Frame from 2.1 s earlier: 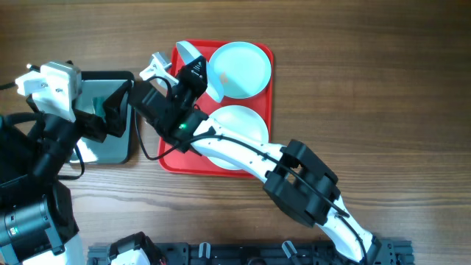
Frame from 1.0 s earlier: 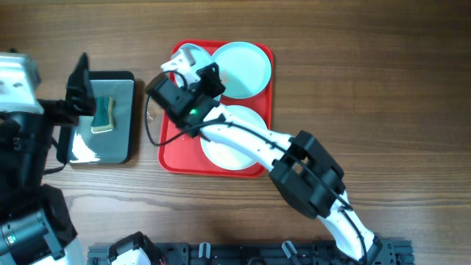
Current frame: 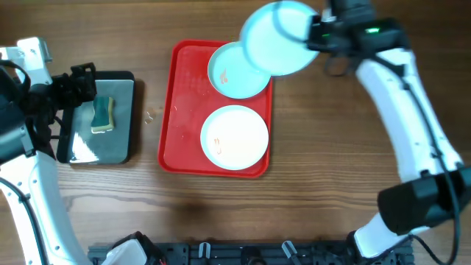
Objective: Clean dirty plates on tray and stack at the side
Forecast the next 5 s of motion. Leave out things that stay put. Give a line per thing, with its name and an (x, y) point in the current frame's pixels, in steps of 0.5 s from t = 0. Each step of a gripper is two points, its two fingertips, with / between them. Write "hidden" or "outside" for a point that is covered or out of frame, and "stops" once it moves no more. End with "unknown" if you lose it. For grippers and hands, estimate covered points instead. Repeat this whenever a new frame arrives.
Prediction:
light blue plate: (280, 38) (321, 62) (363, 85) (377, 92) (376, 96) stops
robot's left gripper: (53, 73)/(94, 67) (66, 75)/(106, 71) (74, 80)/(113, 76) (75, 81)/(113, 77) stops
robot's right gripper: (329, 34)/(330, 34) (424, 66)/(424, 66) (405, 102)/(405, 102) (408, 100)/(413, 104) (400, 98)/(413, 108) (339, 64)/(356, 66) (267, 111)/(279, 107) (252, 122)/(263, 115) (249, 121)/(259, 114) (244, 126)/(252, 121) (240, 112)/(255, 101)

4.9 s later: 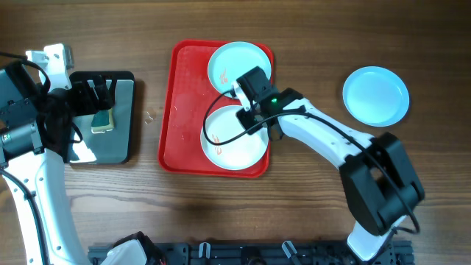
white plate: (235, 138) (235, 138) (235, 138) (226, 134) (222, 130) (220, 128) stops
robot's left gripper: (76, 83)/(114, 79) (76, 83)/(114, 79) (76, 83)/(114, 79) (76, 83)/(114, 79) (76, 83)/(114, 79) (73, 93)/(111, 85) (82, 106)/(117, 97) (85, 112)/(119, 104) (88, 115)/(120, 108) (94, 113)/(116, 108) (102, 116)/(112, 113)
robot's right gripper: (243, 118)/(255, 110) (247, 112)/(265, 98) (245, 120)/(258, 109) (249, 116)/(251, 114) (249, 116)/(249, 116) (239, 121)/(257, 118) (241, 86)/(267, 76) (261, 100)/(288, 84) stops

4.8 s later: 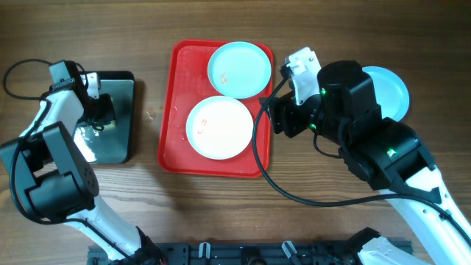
green and yellow sponge: (104, 113) (104, 113) (104, 113) (104, 113) (104, 113) (104, 113) (102, 111) (93, 102) (118, 92) (185, 87) (191, 98)
robot's left gripper: (100, 116)/(114, 113) (102, 116)/(112, 113) (96, 112)/(112, 108) (97, 111)/(110, 108) (98, 110)/(109, 107) (106, 111)/(106, 111) (105, 111)/(105, 111) (93, 97)/(93, 97) (124, 84)/(124, 84) (184, 85)/(184, 85) (205, 104)/(205, 104)
robot's right gripper: (261, 100)/(289, 84) (261, 100)/(289, 84) (261, 100)/(289, 84) (261, 100)/(289, 84) (261, 100)/(289, 84) (261, 100)/(289, 84) (261, 100)/(289, 84) (261, 99)/(289, 84) (271, 102)/(301, 85) (289, 99)/(319, 92) (267, 109)/(287, 106)

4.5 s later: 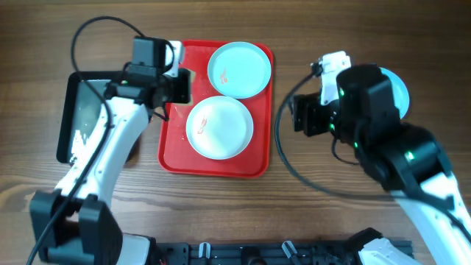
green and yellow sponge: (185, 87) (191, 98) (197, 110) (202, 119) (202, 119) (202, 119) (202, 120) (204, 121) (210, 122) stops
robot's left gripper: (184, 85)/(184, 85) (205, 104)/(205, 104) (205, 119)/(205, 119) (205, 120)/(205, 120) (205, 120)/(205, 120) (205, 120)/(205, 120) (204, 121)/(204, 121) (210, 122)/(210, 122) (210, 117)/(210, 117) (200, 119)/(200, 119) (208, 119)/(208, 119)
robot's right gripper: (289, 99)/(319, 92) (267, 109)/(287, 106) (249, 111)/(267, 108) (242, 122)/(258, 118) (245, 125)/(257, 123) (249, 125)/(253, 125) stops

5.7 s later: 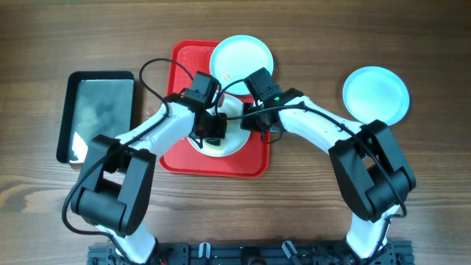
green and yellow sponge: (215, 130) (209, 130) (202, 118) (202, 113) (205, 119) (208, 120) (210, 121) (209, 122) (205, 124) (194, 115) (145, 96)
robot's left gripper: (219, 134)/(219, 134) (206, 131)/(206, 131) (195, 114)/(195, 114) (204, 110)/(204, 110) (210, 122)/(210, 122) (201, 124)/(201, 124) (211, 123)/(211, 123) (223, 122)/(223, 121) (209, 125)/(209, 125) (191, 123)/(191, 123) (137, 84)/(137, 84)

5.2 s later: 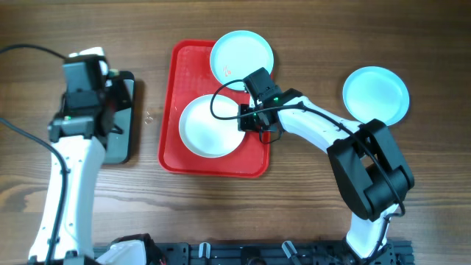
white plate: (212, 126) (212, 125) (211, 124) (234, 96) (238, 85) (237, 84) (235, 95) (237, 90) (235, 87) (233, 83) (289, 67)
green and yellow sponge: (116, 87) (113, 103) (110, 120) stops
robot's left gripper: (108, 88)/(108, 88) (97, 111)/(104, 110) (82, 107)/(119, 98) (72, 95)/(116, 85) (81, 98)/(125, 89) stops
robot's right gripper: (244, 125)/(244, 125) (244, 125)/(244, 125) (243, 124)/(244, 124) (269, 91)/(269, 91) (277, 81)/(278, 81) (264, 74)/(264, 74) (250, 83)/(251, 83) (251, 81)/(251, 81) (260, 98)/(260, 98) (269, 79)/(269, 79) (384, 77)/(384, 77)

